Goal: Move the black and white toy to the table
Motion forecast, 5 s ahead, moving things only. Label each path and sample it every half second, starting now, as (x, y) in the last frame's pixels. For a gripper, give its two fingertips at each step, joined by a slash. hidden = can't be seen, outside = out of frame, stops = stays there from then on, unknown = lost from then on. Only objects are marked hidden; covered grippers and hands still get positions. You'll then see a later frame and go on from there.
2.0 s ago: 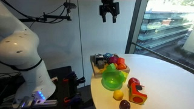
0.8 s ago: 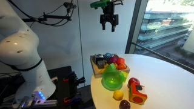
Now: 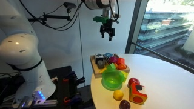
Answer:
gripper: (110, 41)/(103, 38) (107, 45)/(101, 43) (106, 49)/(100, 47) (105, 50)/(100, 47) (105, 50)/(100, 47) (105, 50)/(100, 48) (104, 52)/(99, 49) (102, 52)/(97, 49) (100, 54)/(96, 51) (100, 55)/(95, 52) (100, 56)/(96, 53)

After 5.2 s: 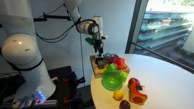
black and white soft cube: (99, 59) (99, 59) (99, 59) (99, 59) (99, 58) (100, 57) (103, 55) (108, 56) (114, 57) (118, 60) (122, 63)
gripper: (100, 56)/(96, 53) (100, 58)/(96, 54) (99, 58)/(96, 54) (99, 58)/(97, 55) (99, 56)/(98, 56) (99, 53)/(99, 52) (102, 52)/(102, 51) (107, 53)/(107, 53) (113, 54)/(113, 53) (118, 57)/(117, 56) (123, 61)/(123, 60)

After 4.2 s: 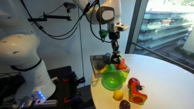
black and white soft cube: (115, 58) (119, 61) (123, 65) (126, 67) (126, 67) (129, 67) (132, 69) (133, 72) (132, 73) (130, 72) (130, 72)
gripper: (115, 55)/(114, 54) (120, 58)/(120, 58) (125, 63)/(124, 62) (125, 64)/(125, 63) (125, 64)/(125, 63) (127, 64)/(127, 63) (132, 66)/(132, 65) (132, 70)/(132, 67) (133, 70)/(132, 63) (133, 68)/(133, 62) (130, 64)/(128, 58)

